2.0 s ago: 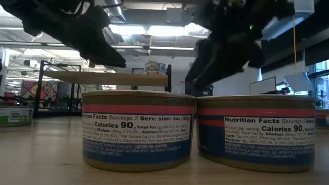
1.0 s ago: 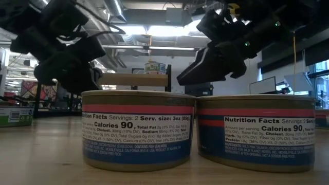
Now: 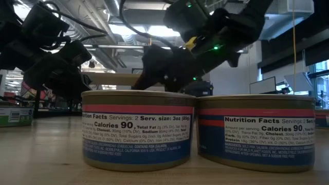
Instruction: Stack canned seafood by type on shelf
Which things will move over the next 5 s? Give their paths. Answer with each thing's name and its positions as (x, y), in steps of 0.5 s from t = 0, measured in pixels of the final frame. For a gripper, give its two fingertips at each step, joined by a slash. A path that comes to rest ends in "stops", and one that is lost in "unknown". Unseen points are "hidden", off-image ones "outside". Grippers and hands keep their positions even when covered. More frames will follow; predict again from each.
pink and blue salmon can: hidden hidden hidden hidden hidden (139, 57) (141, 42) (128, 53) (125, 59) (125, 64) (126, 63)
robot's left gripper: (100, 108)/(100, 108) (97, 108)/(97, 108) (96, 108)/(96, 108) (98, 105)/(98, 105) (101, 89)/(101, 89) (99, 94)/(99, 94) stops
robot's right gripper: (137, 106)/(130, 84) (134, 114)/(123, 92) (123, 125)/(112, 103) (119, 118)/(113, 103) (135, 90)/(130, 78) (147, 47)/(145, 38) (148, 36)/(149, 28) (132, 48)/(134, 40) (129, 62)/(130, 54) (129, 64)/(131, 52) (130, 62)/(132, 50)

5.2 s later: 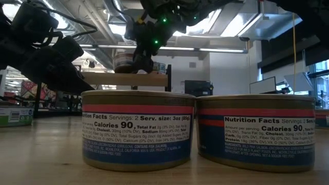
pink and blue salmon can: (126, 63) (126, 64) (126, 66) (126, 66) (126, 66) (126, 66) (118, 67) (113, 68) (111, 69) (102, 70) (93, 70)
robot's left gripper: (98, 95)/(98, 95) (98, 95)/(98, 95) (98, 95)/(98, 95) (110, 85)/(110, 85) (139, 56)/(139, 56) (145, 63)/(145, 63) (127, 72)/(127, 72) (124, 63)/(124, 63) (131, 70)/(131, 70) (117, 73)/(117, 73) (100, 76)/(100, 76)
robot's right gripper: (131, 62)/(134, 50) (134, 65)/(136, 51) (136, 61)/(137, 47) (163, 49)/(161, 40) (220, 82)/(217, 73) (226, 96)/(224, 86) (220, 93)/(220, 84) stops

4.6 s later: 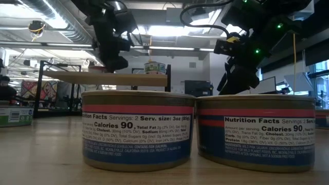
pink and blue salmon can: (99, 70) (91, 70) (86, 70) (82, 70) stops
pink and blue salmon can: (256, 133) (256, 133) (256, 133) (256, 133) (256, 133) (256, 133) (256, 133) (256, 133) (256, 133) (240, 128) (212, 120)
robot's left gripper: (112, 73)/(112, 73) (103, 74)/(103, 74) (104, 70)/(104, 71) (95, 72)/(95, 72) (117, 54)/(117, 54) (108, 49)/(108, 49) (123, 39)/(122, 38) (162, 49)/(162, 37) (206, 75)/(213, 63) (209, 105)/(216, 104) (194, 104)/(200, 106)
robot's right gripper: (219, 92)/(218, 83) (219, 92)/(218, 84) (219, 92)/(218, 84) (219, 92)/(218, 84) (219, 92)/(218, 84) (216, 90)/(215, 84) (218, 85)/(214, 87) (255, 62)/(233, 71) (271, 61)/(239, 70) (263, 68)/(236, 71) (243, 60)/(226, 57)

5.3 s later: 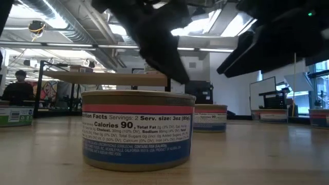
pink and blue salmon can: (207, 118) (207, 118) (207, 118) (207, 118) (207, 117) (207, 117) (207, 117) (207, 117) (207, 117) (206, 116) (202, 111)
robot's left gripper: (183, 83)/(187, 82) (192, 88)/(196, 87) (189, 99)/(192, 99) (190, 97)/(191, 97) (189, 108)/(189, 108) (182, 114)/(182, 114) stops
robot's right gripper: (226, 62)/(219, 62) (226, 80)/(223, 78) (230, 85)/(226, 82) (230, 85)/(226, 82) (231, 85)/(227, 82) (230, 84)/(226, 81) (239, 86)/(223, 77) (235, 108)/(210, 81) (229, 123)/(206, 93) (220, 128)/(198, 99) (212, 122)/(198, 101)

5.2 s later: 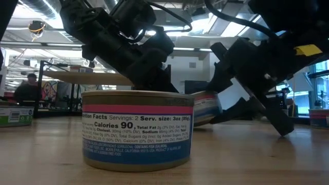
pink and blue salmon can: (201, 109) (193, 85) (172, 45) (160, 45) (157, 49) (153, 43) (147, 38) (130, 29) (107, 39) (89, 50) (83, 55)
robot's left gripper: (183, 112)/(183, 112) (150, 81)/(150, 81) (116, 84)/(116, 84) (127, 43)/(126, 42) (144, 29)/(144, 31) (148, 36)/(147, 43) (149, 34)/(148, 39) (128, 21)/(131, 28) (105, 35)/(108, 43) (90, 46)/(93, 53) (85, 52)/(86, 59)
robot's right gripper: (208, 118)/(198, 100) (201, 81)/(195, 68) (175, 38)/(175, 31) (164, 38)/(163, 31) (161, 39)/(160, 35) (156, 29)/(156, 27) (157, 29)/(156, 25) (204, 46)/(197, 42) (210, 78)/(205, 73) (210, 81)/(206, 76) (210, 82)/(206, 76)

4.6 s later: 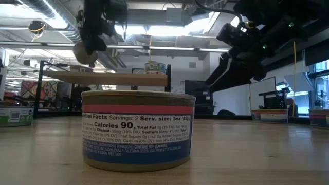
pink and blue salmon can: (85, 52) (83, 55) (81, 58) (81, 60) (82, 62) (82, 62) (82, 62) (82, 62) (82, 62) hidden hidden
pink and blue salmon can: (138, 130) (138, 130) (138, 130) (138, 130) (138, 130) (138, 130) (138, 130) (138, 130) (138, 130) (138, 130) (124, 113)
robot's left gripper: (87, 48)/(89, 55) (84, 52)/(85, 59) (82, 54)/(85, 62) (82, 58)/(85, 66) (86, 54)/(89, 62) (90, 53)/(92, 61) (129, 42)/(130, 39) (136, 33)/(133, 19) (133, 55)/(124, 28) (117, 80)/(113, 76) (97, 104)/(96, 104)
robot's right gripper: (210, 81)/(206, 76) (210, 82)/(206, 76) (210, 82)/(206, 76) (210, 82)/(206, 76) (210, 82)/(206, 76) (210, 82)/(206, 76) (211, 82)/(206, 77) (228, 65)/(212, 76) (254, 43)/(218, 70) (267, 45)/(216, 78) (261, 42)/(212, 76)

